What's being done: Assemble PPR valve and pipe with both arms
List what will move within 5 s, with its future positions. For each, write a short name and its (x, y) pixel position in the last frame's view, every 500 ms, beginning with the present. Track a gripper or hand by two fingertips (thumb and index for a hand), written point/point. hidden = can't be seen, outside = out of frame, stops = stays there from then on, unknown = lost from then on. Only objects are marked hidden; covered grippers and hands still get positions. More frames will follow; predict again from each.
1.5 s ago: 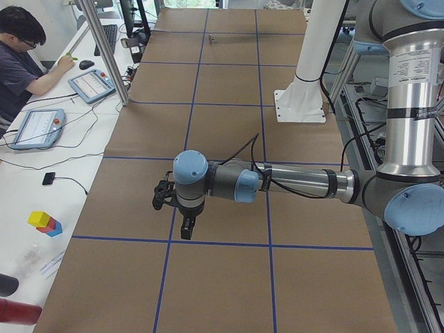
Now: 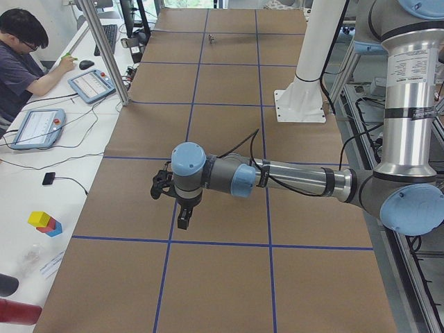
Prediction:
white and brass PPR valve: hidden hidden hidden (223, 180) (223, 180) (223, 180) (223, 180) (223, 180) (223, 180) (223, 176) (220, 164)
robot's left gripper: (184, 223)/(192, 200) (176, 201)/(186, 180) (192, 176)/(197, 158) (208, 181)/(211, 165) (216, 183)/(219, 167) (218, 183)/(221, 169) (219, 183)/(221, 172) (221, 186)/(224, 175) (224, 185)/(226, 174) (224, 183)/(226, 175) (223, 168)/(225, 161)
robot's right gripper: (216, 9)/(216, 4) (214, 19)/(213, 13) (213, 21)/(212, 14) (213, 21)/(213, 15) stops

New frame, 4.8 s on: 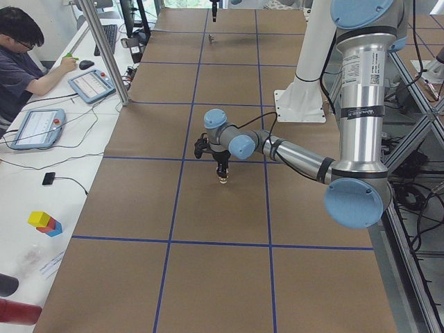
white and brass PPR valve: (223, 174) (215, 146) (207, 119) (199, 92) (203, 94) (207, 95) (210, 96) stops
person's hand: (70, 58)/(76, 60) (56, 64)/(63, 66) (42, 70)/(49, 71) (29, 76)/(36, 76) (29, 78)/(35, 78) (29, 80)/(34, 80) (29, 80)/(33, 80) (28, 77)/(33, 78) stops
robot's left gripper: (224, 178)/(226, 170) (217, 136)/(218, 130) (207, 95)/(207, 90) (200, 93)/(201, 88) (205, 96)/(207, 91) (210, 97)/(211, 92) (210, 98)/(211, 92) (210, 99)/(212, 93) (209, 100)/(212, 90) (204, 94)/(207, 83) (195, 92)/(199, 80)

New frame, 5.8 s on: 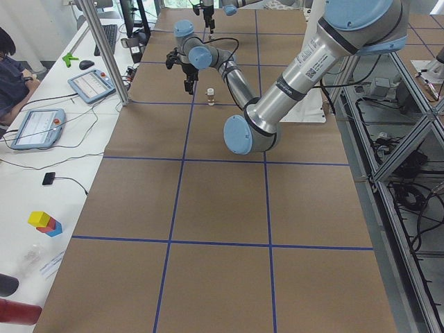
small metal pipe fitting: (211, 38) (211, 38) (211, 38) (211, 38) (211, 38) (211, 38) (210, 37) (204, 31) (198, 24) (196, 32) (195, 46)
robot's left gripper: (191, 95)/(196, 82) (192, 97)/(196, 85) (192, 98)/(197, 85) (192, 98)/(197, 85) (192, 98)/(197, 85) (192, 98)/(197, 85) (193, 99)/(198, 86) (193, 99)/(198, 86) (193, 101)/(198, 88) (179, 126)/(187, 113) (175, 151)/(184, 137)
robot's right gripper: (212, 33)/(208, 27) (214, 38)/(209, 33) (215, 39)/(210, 34) (214, 40)/(209, 35) (214, 40)/(210, 37) (214, 40)/(211, 37) (214, 40)/(211, 38) (212, 38)/(210, 36) (203, 26)/(202, 25) (194, 26)/(194, 24) (194, 43)/(195, 41)

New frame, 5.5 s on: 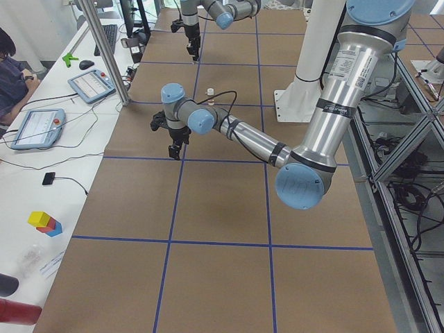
small metal pipe fitting: (195, 59) (198, 67) (201, 74) (204, 81) (206, 83) (208, 86) stops
robot's right gripper: (195, 60)/(197, 58) (197, 73)/(199, 70) (202, 80)/(204, 77) (205, 83)/(206, 80) (208, 86)/(209, 83) (209, 87)/(210, 84) stops

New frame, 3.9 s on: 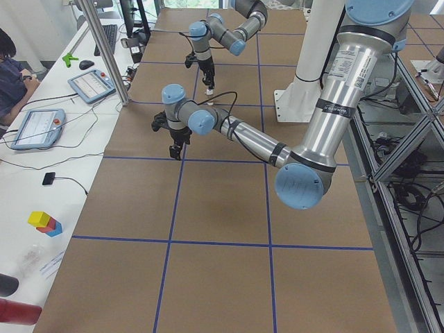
robot's left gripper: (179, 160)/(187, 145) (179, 160)/(187, 145) (179, 160)/(187, 145) (179, 160)/(188, 145) (179, 160)/(188, 146) (179, 161)/(188, 146) (179, 161)/(188, 146) (179, 160)/(188, 146) (179, 160)/(187, 145) (173, 164)/(182, 149) (159, 190)/(170, 171)
robot's right gripper: (211, 89)/(212, 86) (211, 89)/(213, 86) (212, 89)/(213, 86) (211, 90)/(213, 87) (211, 90)/(213, 87) (211, 90)/(212, 88) (211, 91)/(212, 88) (209, 92)/(213, 84) (208, 84)/(212, 75) (205, 52)/(209, 45) (204, 22)/(203, 14)

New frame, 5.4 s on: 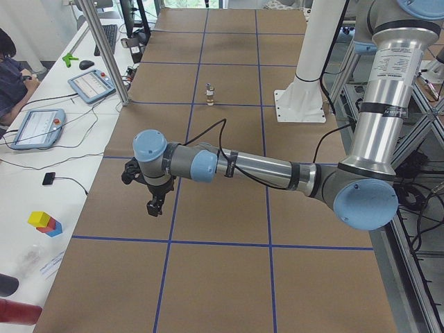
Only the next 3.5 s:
robot's left gripper: (159, 212)/(170, 190) (171, 229)/(183, 207) (176, 240)/(187, 217) (174, 246)/(185, 223) stops
robot's right gripper: (208, 8)/(206, 1) (213, 4)/outside (218, 7)/(218, 1) (221, 8)/(221, 2) (221, 7)/(221, 1) (217, 4)/outside stops

